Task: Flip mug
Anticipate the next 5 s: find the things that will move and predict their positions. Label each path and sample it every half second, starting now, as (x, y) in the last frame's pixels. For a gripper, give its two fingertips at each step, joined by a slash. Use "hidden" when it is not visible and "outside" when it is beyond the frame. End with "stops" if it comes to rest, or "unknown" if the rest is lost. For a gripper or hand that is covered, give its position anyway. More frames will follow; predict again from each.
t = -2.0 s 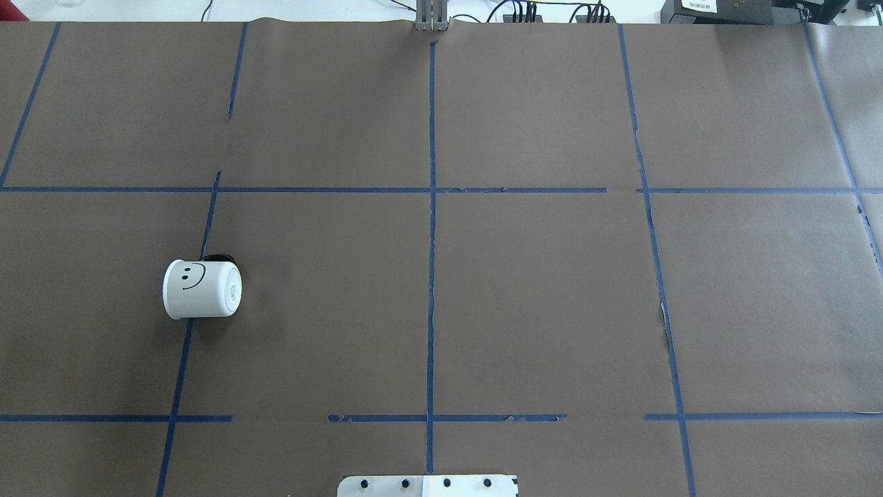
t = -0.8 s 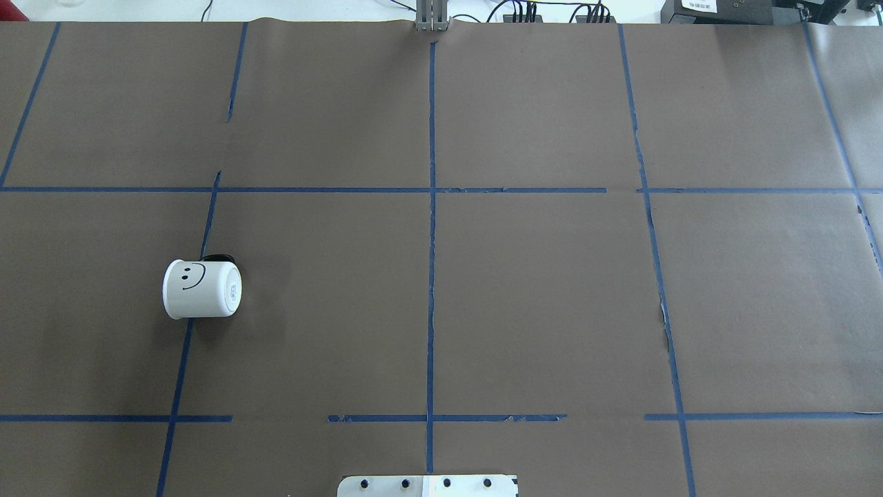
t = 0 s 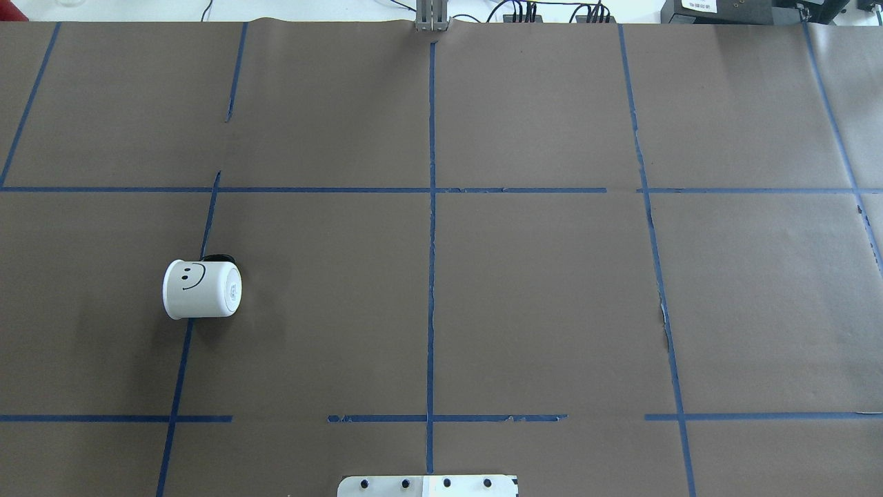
white smiley mug with black handle: (203, 287) (203, 287) (203, 287) (203, 287) (203, 287) (204, 287) (217, 289) (247, 279) (271, 272) (319, 269) (379, 254)
robot's left gripper: outside outside/(4, 227) (45, 269)/(86, 253) (115, 265)/(141, 249) (154, 266)/(175, 252) (178, 286)/(197, 274) (207, 290)/(215, 285) (241, 280)/(242, 279) (269, 274)/(271, 273) (321, 263)/(324, 262) (419, 228)/(423, 226)

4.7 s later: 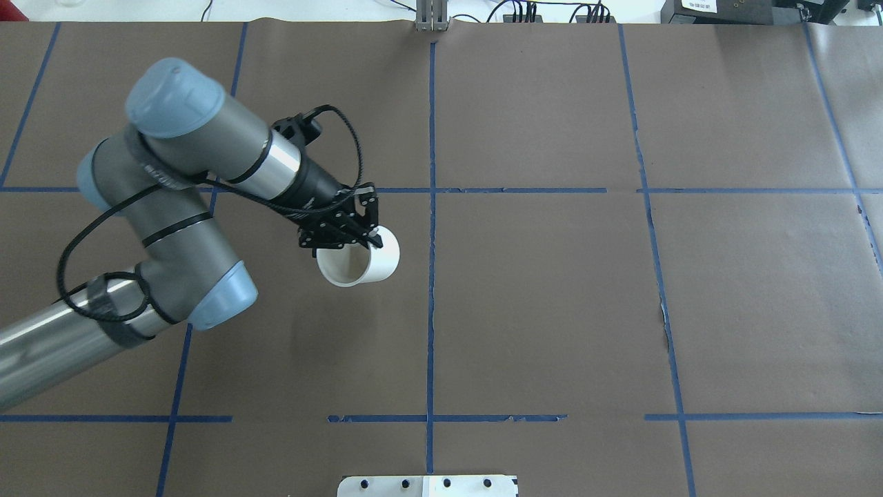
white smiley mug with black handle: (359, 257) (397, 251) (423, 253) (429, 271) (434, 288) stops
robot's left gripper: (372, 245)/(375, 243) (439, 225)/(443, 224) (438, 263)/(442, 262) (447, 288)/(453, 287) (434, 280)/(484, 270) (341, 247)/(399, 239) (140, 180)/(193, 190) outside outside outside outside

